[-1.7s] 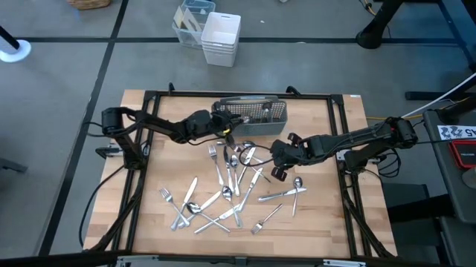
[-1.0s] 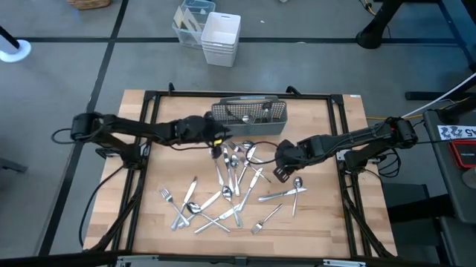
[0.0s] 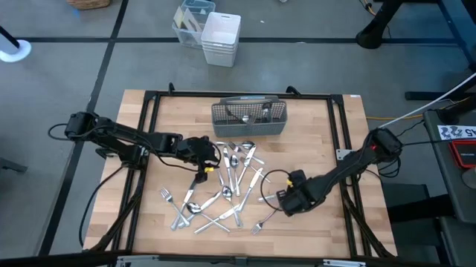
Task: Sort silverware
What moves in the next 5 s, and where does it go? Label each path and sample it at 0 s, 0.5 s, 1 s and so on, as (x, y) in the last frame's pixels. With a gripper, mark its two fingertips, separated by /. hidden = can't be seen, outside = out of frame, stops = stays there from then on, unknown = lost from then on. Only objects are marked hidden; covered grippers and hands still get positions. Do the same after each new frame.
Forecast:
small silver spoon: (297, 194) (297, 194) (297, 194) (297, 194) (297, 194) (295, 188) (292, 163) (293, 123) (296, 100) (285, 107) (268, 112)
robot's right gripper: (293, 194)/(298, 193) (295, 188)/(300, 187) (294, 189)/(299, 188) (294, 191)/(299, 191) (296, 186)/(297, 186) (295, 185)/(295, 185) (292, 162)/(292, 162) (290, 113)/(291, 113) (294, 95)/(294, 95) (288, 105)/(288, 105) (254, 121)/(254, 120)

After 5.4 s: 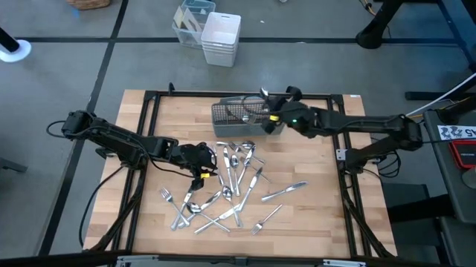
small silver spoon: (266, 102) (274, 102) (267, 108) (266, 112) stops
robot's left gripper: (217, 169)/(217, 174) (218, 169)/(217, 174) (218, 169)/(218, 174) (218, 169)/(217, 174) (217, 169)/(217, 174) (207, 168)/(209, 172) (208, 164)/(212, 165) (214, 159)/(218, 158) (217, 164)/(221, 163) (215, 164)/(217, 163) (216, 161)/(216, 161)
robot's right gripper: (267, 100)/(267, 100) (274, 100)/(274, 100) (265, 108)/(266, 108) (263, 115)/(263, 114) (262, 118)/(264, 114) (264, 116)/(266, 112) (261, 132)/(263, 127) (261, 159)/(261, 154) (262, 168)/(262, 163) stops

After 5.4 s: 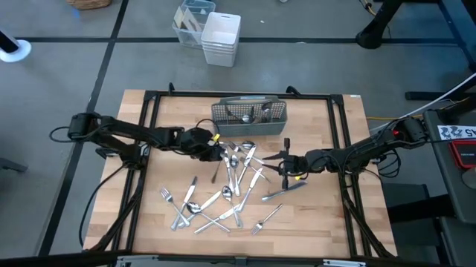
silver fork: (219, 162) (226, 132) (232, 114) (236, 116) stops
robot's left gripper: (223, 159)/(223, 159) (234, 119)/(234, 119) (236, 105)/(236, 105) (240, 117)/(240, 117) (240, 118)/(242, 120) (239, 114)/(242, 118) (230, 136)/(232, 139) (218, 166)/(218, 170) (212, 169)/(212, 174) stops
robot's right gripper: (262, 164)/(262, 159) (262, 161)/(263, 156) (263, 161)/(263, 156) (263, 161)/(263, 156) (263, 161)/(263, 156) (263, 161)/(264, 156) (263, 162)/(264, 157) (262, 165)/(263, 160) (251, 185)/(251, 180) (272, 194)/(272, 189) (278, 211)/(277, 206)

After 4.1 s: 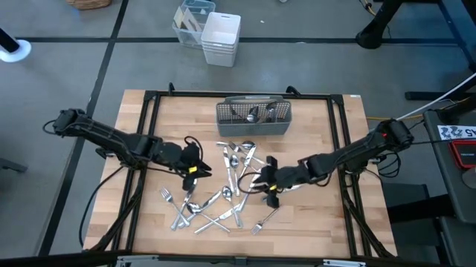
slim silver fork: (266, 220) (266, 220) (266, 220) (266, 220) (267, 219) (265, 213) (259, 200) (253, 186) (244, 155) (235, 120) (235, 114)
robot's right gripper: (253, 188)/(253, 183) (274, 194)/(274, 189) (275, 215)/(274, 210) (266, 224)/(264, 219) (264, 227)/(262, 222) (259, 222)/(259, 220) (259, 219)/(258, 218) (249, 191)/(249, 191) (233, 131)/(233, 131) (229, 109)/(229, 109) (227, 112)/(228, 112)

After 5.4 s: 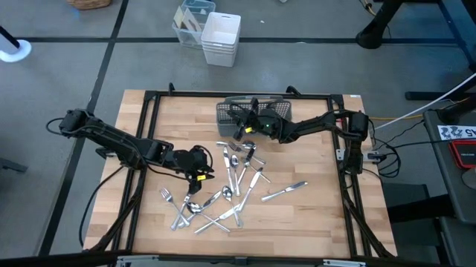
robot's left gripper: (214, 172)/(214, 177) (214, 172)/(214, 177) (204, 179)/(205, 183) (203, 203)/(203, 207) (197, 219)/(201, 218) (204, 219)/(208, 217) (203, 217)/(208, 215) (200, 218)/(205, 216) (206, 219)/(210, 217) (211, 221)/(215, 218) (215, 212)/(219, 210)
robot's right gripper: (228, 112)/(229, 110) (228, 111)/(229, 109) (228, 124)/(229, 121) (234, 170)/(234, 168) (241, 194)/(241, 192) stops

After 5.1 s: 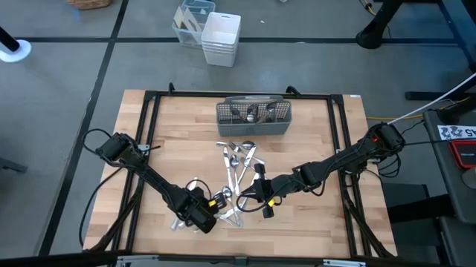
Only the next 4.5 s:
large silver spoon: (212, 214) (210, 212) (209, 211) (209, 208) (208, 205) (206, 203) stops
robot's left gripper: (214, 212)/(219, 210) (213, 212)/(217, 209) (213, 213)/(218, 211) (210, 210)/(214, 208) (207, 206)/(211, 204) (206, 205)/(211, 203) (206, 205)/(211, 203) (207, 203)/(211, 202) (206, 203)/(207, 203) (210, 200)/(210, 200)

